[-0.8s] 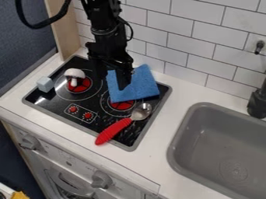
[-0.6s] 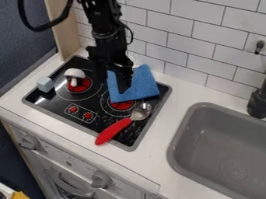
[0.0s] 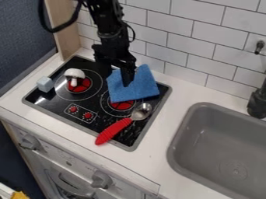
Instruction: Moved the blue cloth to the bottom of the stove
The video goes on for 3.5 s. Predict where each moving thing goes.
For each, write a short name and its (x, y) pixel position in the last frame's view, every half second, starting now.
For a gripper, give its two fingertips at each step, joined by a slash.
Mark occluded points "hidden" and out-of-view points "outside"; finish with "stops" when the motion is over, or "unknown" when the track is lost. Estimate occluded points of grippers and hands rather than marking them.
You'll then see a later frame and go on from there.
blue cloth: (133, 84) (131, 84) (126, 85) (121, 86) (115, 87) (97, 91) (85, 98) (79, 105)
white toy mushroom: (74, 76) (74, 76) (74, 76) (74, 76) (74, 76) (64, 78) hidden hidden
black robot gripper: (106, 77)/(126, 86) (119, 78)/(138, 86) (113, 81)/(132, 90) (107, 84)/(126, 93) (101, 87)/(119, 96) (83, 94)/(102, 103) (70, 101)/(89, 109) (64, 103)/(84, 112)

